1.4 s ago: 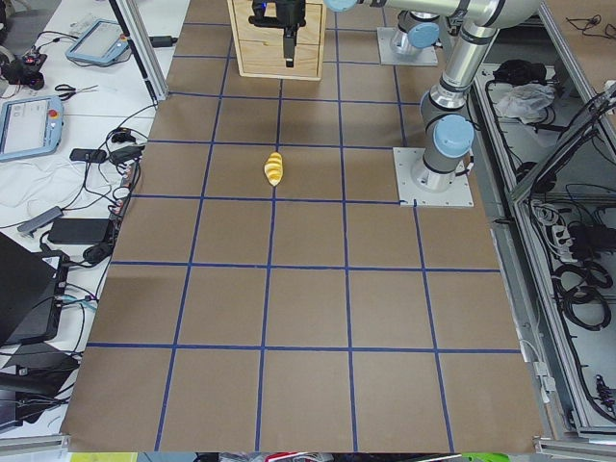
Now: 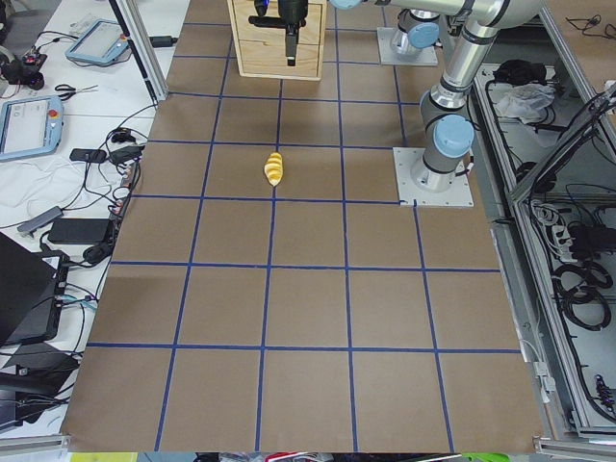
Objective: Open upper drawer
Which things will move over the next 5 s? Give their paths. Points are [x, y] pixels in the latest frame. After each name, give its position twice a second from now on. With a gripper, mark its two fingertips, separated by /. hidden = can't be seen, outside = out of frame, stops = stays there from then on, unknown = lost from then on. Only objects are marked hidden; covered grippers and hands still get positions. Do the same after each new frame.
black two-finger gripper: [292, 65]/[292, 57] [285, 65]/[285, 57] [279, 64]/[279, 57] [277, 54]/[277, 47] [274, 43]/[275, 37] [275, 45]/[276, 39] [275, 48]/[276, 41] [275, 50]/[276, 44] [273, 52]/[274, 46] [271, 57]/[272, 50] [267, 64]/[267, 57]

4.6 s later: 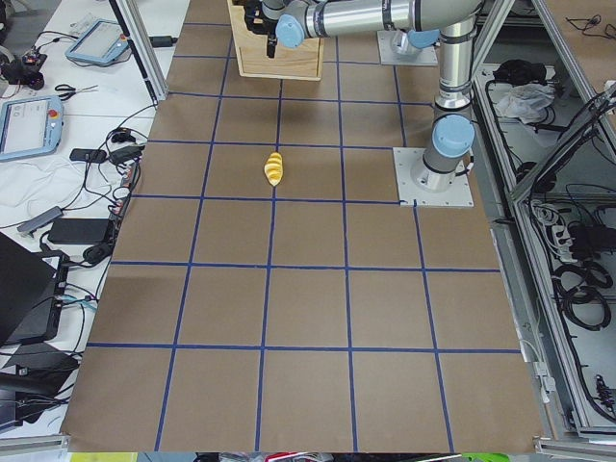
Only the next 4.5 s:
wooden drawer with black handle: [276, 20] [275, 26] [274, 32] stops
black two-finger gripper: [270, 58]/[271, 51] [266, 65]/[266, 59] [262, 73]/[262, 66] [260, 76]/[260, 69] [265, 78]/[265, 70] [270, 80]/[270, 71] [276, 78]/[276, 70] [284, 71]/[284, 62] stops

